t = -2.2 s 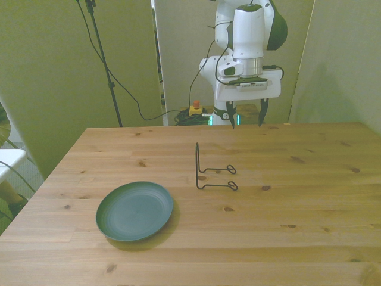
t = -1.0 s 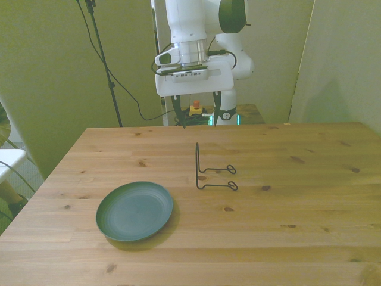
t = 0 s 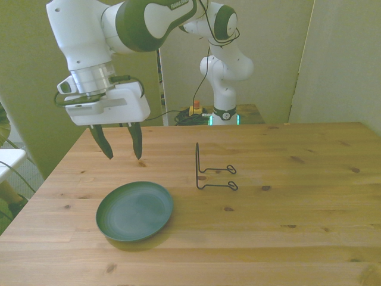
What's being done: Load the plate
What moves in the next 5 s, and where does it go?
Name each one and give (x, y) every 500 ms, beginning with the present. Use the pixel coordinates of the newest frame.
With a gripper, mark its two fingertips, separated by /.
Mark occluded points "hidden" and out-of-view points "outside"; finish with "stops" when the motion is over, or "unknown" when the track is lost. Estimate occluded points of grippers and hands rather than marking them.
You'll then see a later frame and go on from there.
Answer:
green plate: (135, 212) (135, 212) (135, 212) (135, 212) (136, 212) (140, 213) (146, 213) (151, 215) (157, 186) (164, 150) (173, 127)
robot gripper: (111, 159)/(139, 159) (101, 187)/(127, 189) (101, 198)/(127, 201) (103, 204)/(129, 207) (104, 209)/(131, 212) (108, 210)/(131, 212) (114, 210)/(127, 211) (117, 209)/(121, 209) (123, 177)/(125, 177) (129, 138)/(132, 138) (138, 113)/(141, 113)

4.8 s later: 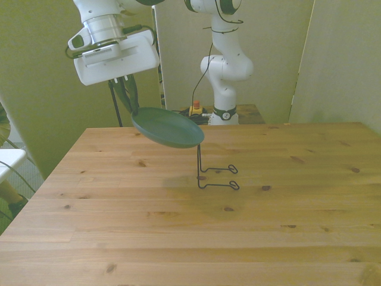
green plate: (168, 127) (181, 127) (193, 126) (206, 125) (217, 125) (217, 125) (218, 126) (208, 126) (198, 126) (198, 130) (201, 130)
robot gripper: (133, 114)/(136, 114) (146, 111)/(149, 111) (159, 109)/(162, 108) (171, 107)/(174, 106) (183, 106)/(186, 105) (188, 103)/(190, 103) (192, 101)/(195, 100) (187, 99)/(190, 98) (182, 96)/(184, 97) (182, 99)/(185, 100) (186, 99)/(188, 100)

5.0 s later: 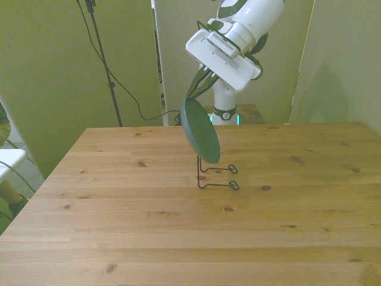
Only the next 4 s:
green plate: (201, 130) (206, 128) (207, 136) (209, 144) (213, 150) (216, 154) stops
robot gripper: (186, 99)/(188, 100) (191, 95)/(193, 97) (194, 103)/(196, 104) (197, 110)/(199, 111) (203, 116)/(205, 117) (207, 120)/(209, 121) (207, 121)/(209, 123) (206, 121)/(209, 123) (204, 117)/(210, 123)

